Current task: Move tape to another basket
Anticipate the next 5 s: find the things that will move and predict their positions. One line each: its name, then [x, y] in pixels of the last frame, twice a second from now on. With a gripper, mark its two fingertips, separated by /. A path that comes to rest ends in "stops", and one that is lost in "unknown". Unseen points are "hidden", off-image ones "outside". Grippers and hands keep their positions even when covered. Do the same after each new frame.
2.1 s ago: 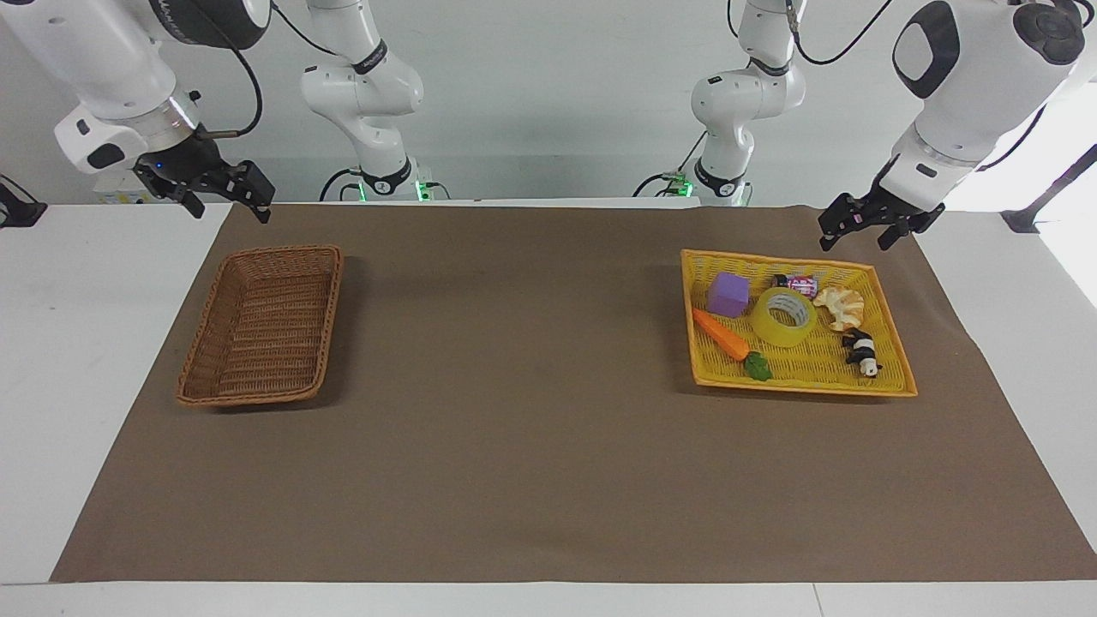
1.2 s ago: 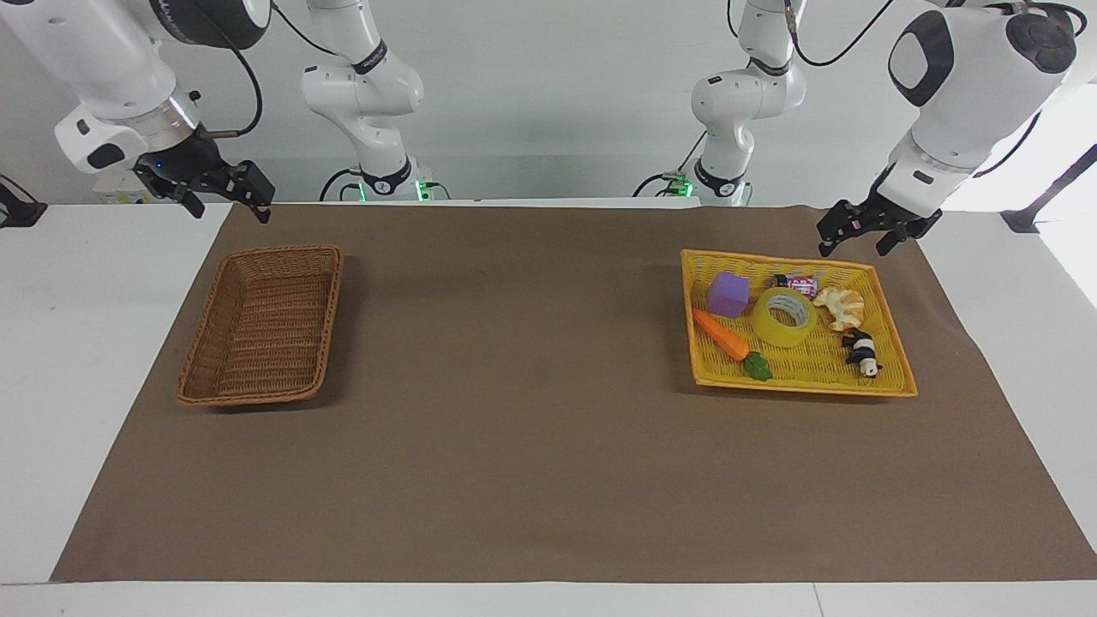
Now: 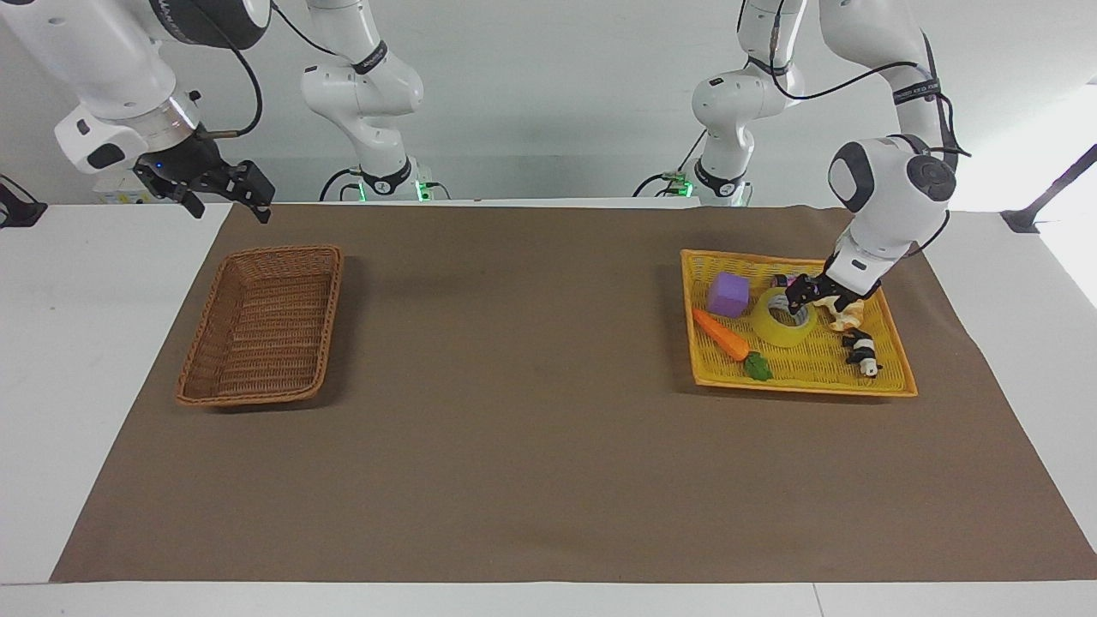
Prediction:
yellow tape roll: [783, 317] [783, 317] [783, 317] [795, 315] [773, 324] [676, 332] [607, 313] [584, 296] stops
robot's left gripper: [794, 312]/[837, 309] [787, 317]/[827, 316] [785, 322]/[811, 322] [801, 324]/[811, 324] [803, 326]/[814, 325] [670, 349]/[680, 347] [617, 326]/[627, 325] [595, 309]/[605, 310] stops
robot's right gripper: [203, 213]/[264, 217] [203, 213]/[264, 217] [203, 213]/[264, 217] [203, 213]/[264, 217] [203, 213]/[264, 217] [203, 213]/[264, 217] [204, 213]/[265, 217] [230, 220]/[288, 216] [295, 223]/[334, 203] [385, 250]/[407, 218] [489, 292]/[514, 264]

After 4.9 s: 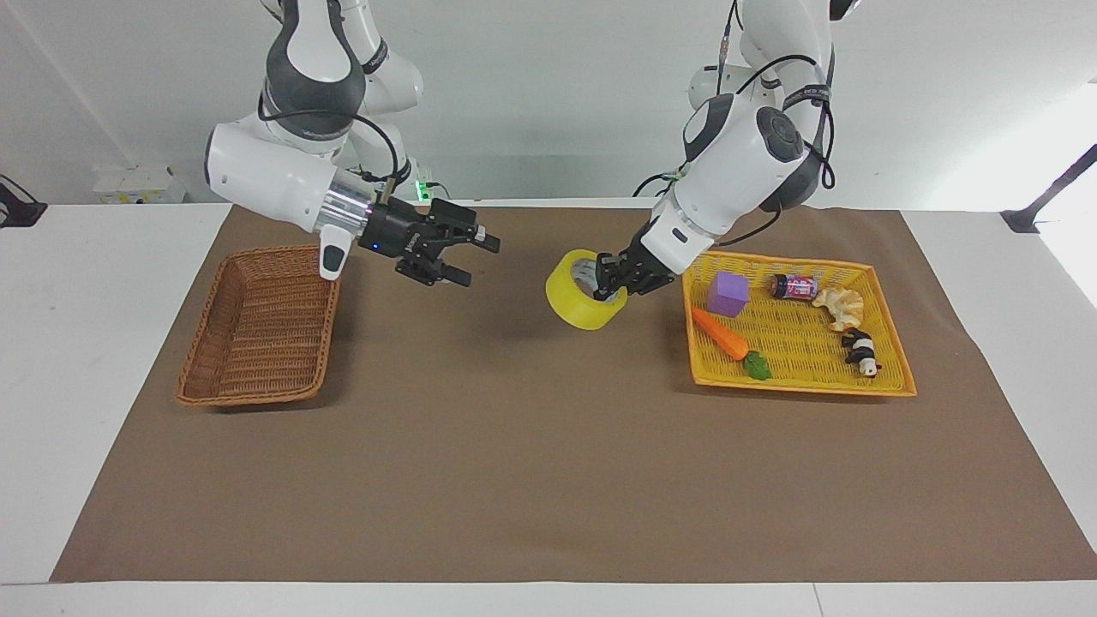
yellow tape roll: [586, 290] [584, 288] [584, 288] [585, 288] [588, 287] [586, 288] [542, 293] [399, 304] [301, 304] [278, 303] [277, 308]
robot's left gripper: [598, 302]/[608, 303] [597, 300]/[607, 302] [596, 300]/[607, 301] [597, 299]/[608, 300] [600, 298]/[610, 300] [590, 290]/[618, 294] [672, 256]/[718, 257] [818, 257]/[870, 255] [846, 250]/[900, 248] stops
robot's right gripper: [477, 282]/[503, 252] [516, 290]/[542, 265] [539, 286]/[568, 259] [549, 285]/[575, 261] [554, 285]/[572, 269] [553, 286]/[570, 270] [534, 292]/[552, 277] [375, 307]/[387, 295] [255, 296]/[263, 286] stops

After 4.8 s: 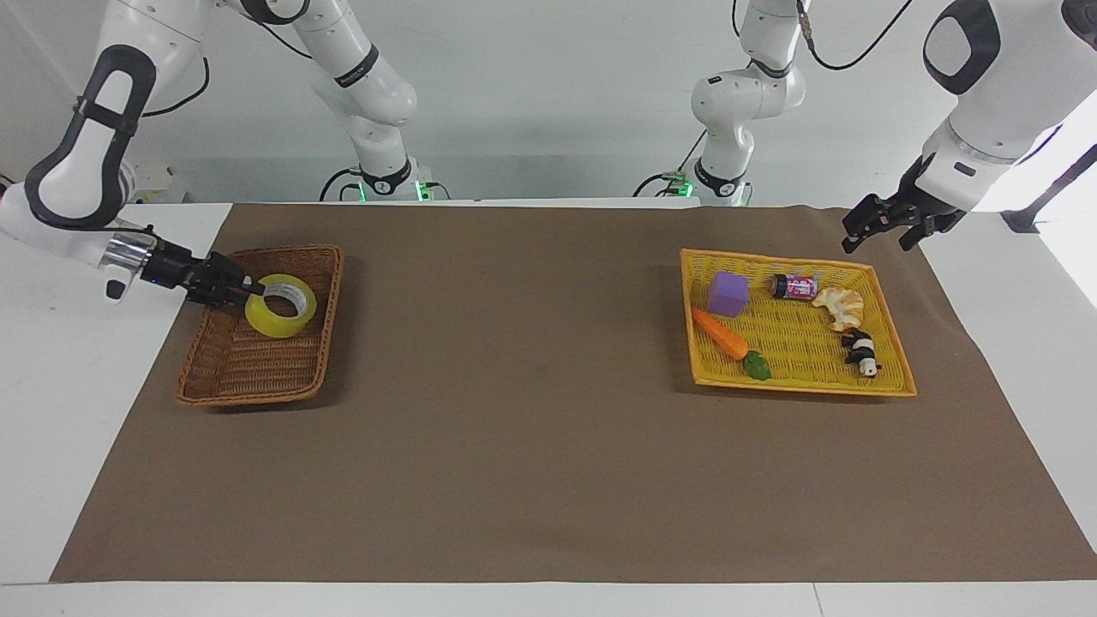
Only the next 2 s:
robot's right gripper: [253, 302]/[263, 291] [226, 305]/[250, 284] [185, 292]/[230, 272] [188, 236]/[244, 230] [175, 209]/[236, 209]

